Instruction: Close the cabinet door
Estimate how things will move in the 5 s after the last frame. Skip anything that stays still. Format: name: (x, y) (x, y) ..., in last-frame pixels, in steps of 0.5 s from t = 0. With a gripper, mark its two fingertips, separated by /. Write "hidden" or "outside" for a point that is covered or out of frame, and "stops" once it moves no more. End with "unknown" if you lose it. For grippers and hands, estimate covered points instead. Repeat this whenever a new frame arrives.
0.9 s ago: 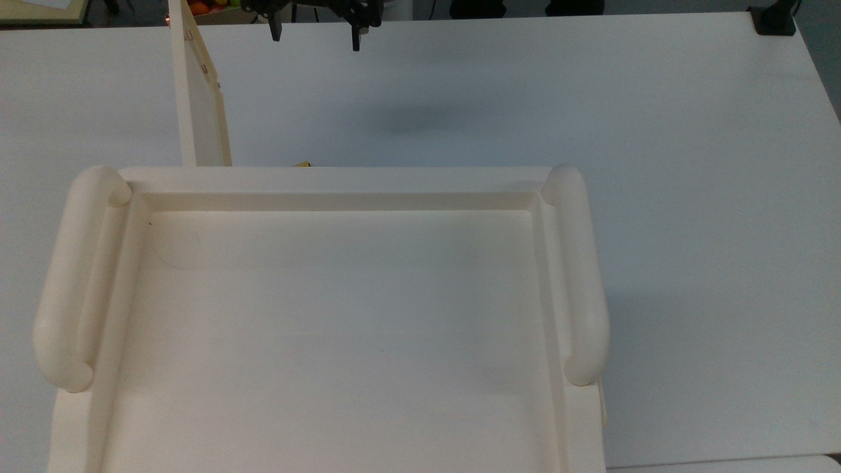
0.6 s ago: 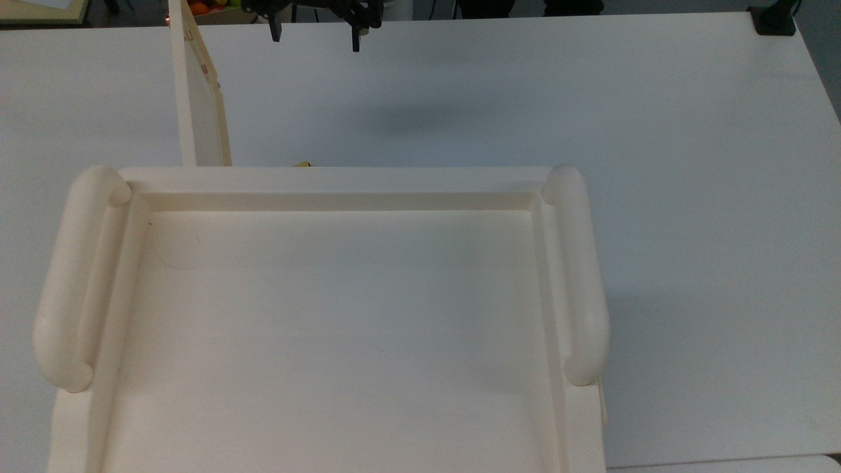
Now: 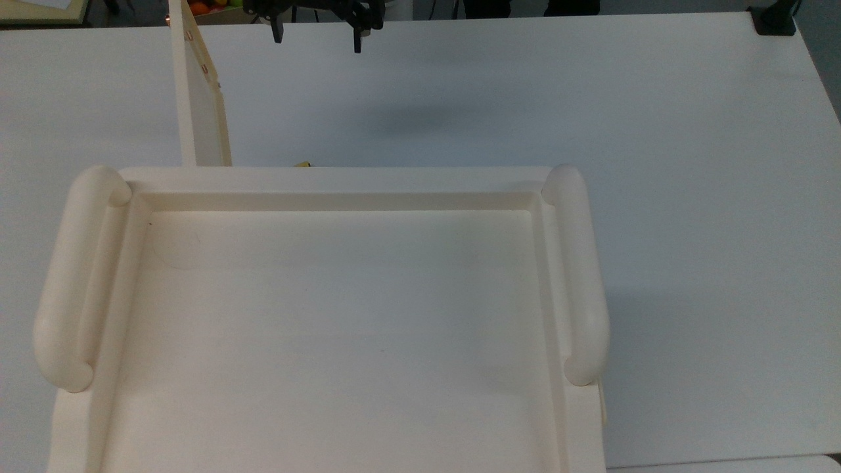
cream cabinet door: (206, 129) (206, 129) (206, 129) (206, 129) (206, 129) (206, 129) (206, 129) (206, 129) (240, 132) (303, 158) hidden
gripper: (286, 41)/(358, 49) (286, 42)/(358, 49) (314, 53)/(332, 54) (323, 54)/(324, 54) (304, 10)/(305, 10) outside (105, 14)/(106, 14) (114, 89)/(115, 89) (191, 119)/(192, 119) (290, 143)/(290, 143) (321, 191)/(321, 191)

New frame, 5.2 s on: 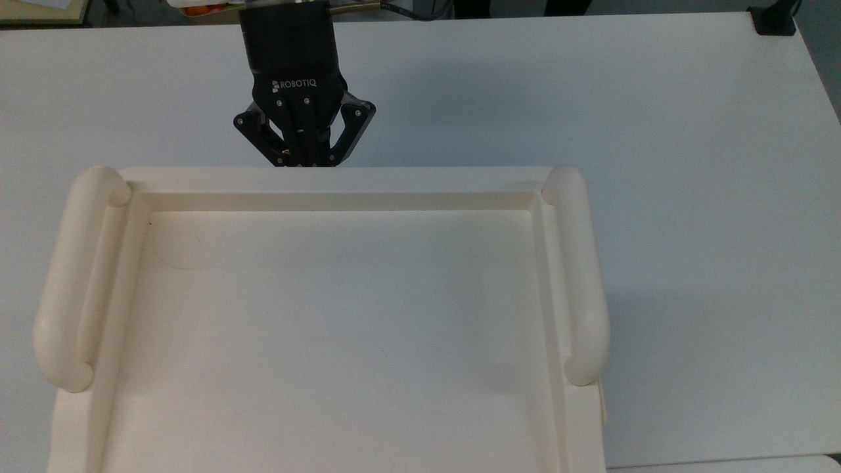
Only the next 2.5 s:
gripper: (322, 208)/(323, 208) (315, 215)/(316, 215) (335, 187)/(335, 187) (329, 75)/(330, 75) (325, 39)/(328, 40) (296, 36)/(345, 38)

